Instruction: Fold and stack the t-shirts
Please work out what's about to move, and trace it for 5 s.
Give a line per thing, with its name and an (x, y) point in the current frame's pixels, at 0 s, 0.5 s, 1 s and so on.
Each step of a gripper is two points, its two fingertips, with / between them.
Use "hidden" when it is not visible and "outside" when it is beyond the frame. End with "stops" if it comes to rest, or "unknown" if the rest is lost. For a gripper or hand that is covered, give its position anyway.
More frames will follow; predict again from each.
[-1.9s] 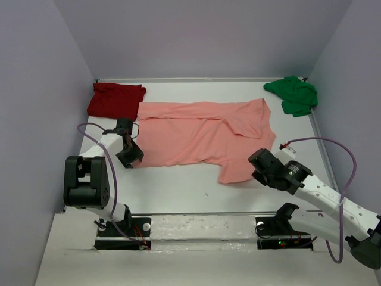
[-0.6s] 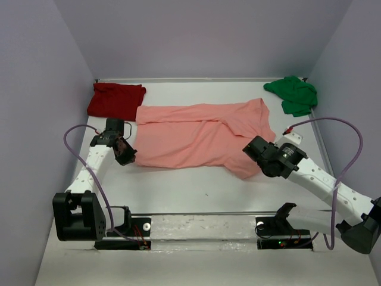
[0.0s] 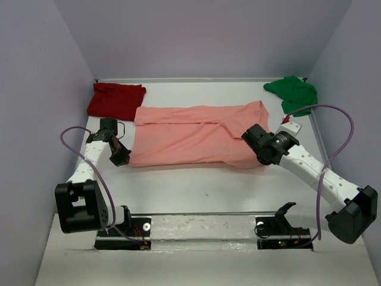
pink t-shirt: (202, 136) (202, 132) (201, 129) (202, 129) (203, 128) (204, 127) (205, 127) stops
robot's left gripper: (127, 162)/(127, 162) (126, 160)/(126, 160) (121, 143)/(121, 143) (122, 137)/(122, 137) (131, 131)/(131, 131) (132, 126)/(132, 126) (135, 121)/(135, 121) (136, 122)/(136, 122) (136, 122)/(137, 121) (128, 124)/(141, 118) (141, 118)/(156, 113)
robot's right gripper: (278, 154)/(278, 154) (283, 139)/(283, 139) (281, 134)/(281, 134) (280, 132)/(280, 132) (277, 124)/(277, 124) (279, 111)/(279, 111) (271, 106)/(271, 106) (270, 106)/(270, 106) (271, 106)/(271, 106) (269, 106)/(269, 106) (267, 108)/(267, 108)

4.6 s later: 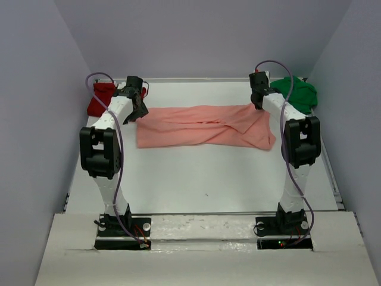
robot's left gripper: (128, 123)/(141, 117) (141, 120)/(156, 115) (143, 121)/(157, 116) (153, 121)/(168, 118) (151, 121)/(166, 118) (152, 121)/(168, 117) (152, 122)/(168, 119) (153, 123)/(168, 120) stops
robot's right gripper: (269, 106)/(269, 106) (267, 108)/(267, 108) (257, 92)/(270, 91) (242, 122)/(250, 122) (246, 132)/(252, 132) (243, 123)/(249, 123) (241, 124)/(247, 124) (241, 128)/(246, 128) (243, 129)/(243, 129) (241, 114)/(241, 114) (234, 111)/(234, 111)

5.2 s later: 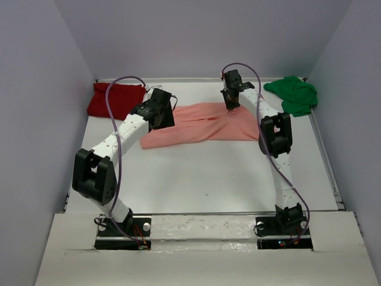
pink t-shirt: (209, 123) (209, 123) (209, 123) (209, 123) (209, 123) (208, 124) (207, 127) (208, 136) (213, 147) (218, 151) (218, 151)
robot's left gripper: (154, 126)/(169, 124) (156, 128)/(168, 126) (174, 112)/(174, 112) (163, 117)/(163, 117) (165, 127)/(165, 127) (168, 132)/(168, 132) (171, 140)/(171, 140) (188, 163)/(188, 163) (209, 183)/(209, 183) (233, 181)/(233, 181) (228, 154)/(228, 154)
robot's right gripper: (232, 108)/(232, 108) (229, 107)/(239, 104) (245, 110)/(245, 110) (254, 111)/(254, 111) (254, 114)/(254, 114) (253, 120)/(253, 120) (252, 116)/(252, 116) (247, 110)/(247, 110) (241, 108)/(241, 108) (236, 107)/(236, 107) (232, 93)/(232, 93)

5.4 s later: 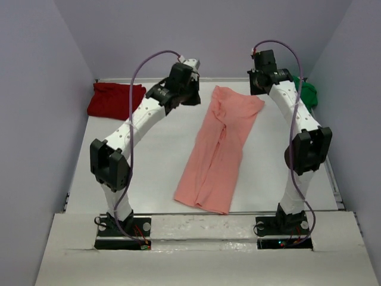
pink t-shirt: (218, 151) (218, 151) (218, 151) (218, 151) (213, 146) (206, 143) (202, 143) stops
robot's left gripper: (202, 102)/(202, 102) (217, 111)/(217, 111) (223, 106)/(223, 106) (221, 117)/(221, 117) (212, 113)/(212, 113) (198, 111)/(198, 111) (190, 112)/(190, 112) (181, 106)/(186, 104) (174, 122)/(183, 120) (171, 170)/(179, 166) (178, 169)/(185, 166)
robot's right gripper: (256, 92)/(256, 92) (256, 111)/(256, 111) (251, 120)/(251, 120) (253, 120)/(253, 120) (254, 123)/(254, 123) (254, 124)/(254, 124) (253, 129)/(253, 129) (251, 131)/(251, 131) (234, 149)/(248, 149) (221, 175)/(221, 175) (203, 196)/(203, 196)

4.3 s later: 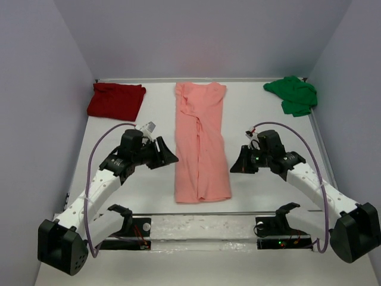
robot's left gripper: (169, 161)/(178, 158) (177, 169)/(184, 166) (178, 169)/(186, 166) (177, 168)/(185, 165) (176, 165)/(185, 163) (168, 190)/(178, 187) (169, 196)/(179, 192) (175, 199)/(184, 195) (175, 201)/(185, 198) (176, 202)/(185, 199) (178, 202)/(186, 200)
robot's right gripper: (229, 171)/(229, 171) (206, 190)/(206, 190) (199, 194)/(199, 194) (197, 197)/(197, 197) (201, 187)/(206, 185) (220, 201)/(235, 199) (221, 200)/(236, 200) (219, 196)/(235, 197) (215, 190)/(229, 192) (214, 191)/(226, 194) (215, 195)/(228, 198)

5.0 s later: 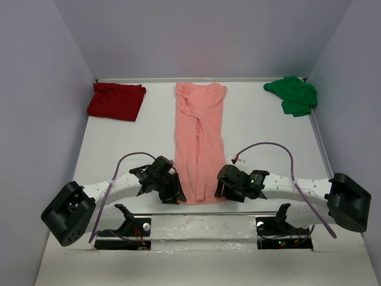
pink t-shirt: (200, 144) (200, 144) (200, 144) (200, 144) (200, 144) (201, 145) (202, 148) (203, 148) (205, 138) (205, 134) (206, 131)
robot's left gripper: (178, 202)/(186, 200) (178, 203)/(186, 200) (177, 204)/(184, 201) (176, 204)/(183, 202) (180, 203)/(181, 203) (181, 202)/(181, 202) (181, 202)/(181, 202) (182, 197)/(182, 197) (191, 170)/(191, 170) (187, 140)/(187, 140) (190, 136)/(190, 136)
robot's right gripper: (216, 195)/(229, 198) (220, 196)/(228, 198) (220, 196)/(227, 198) (219, 196)/(225, 198) (219, 196)/(225, 198) (226, 198)/(226, 198) (228, 202)/(228, 202) (230, 202)/(230, 202) (235, 170)/(235, 170) (231, 144)/(231, 144) (231, 138)/(231, 138)

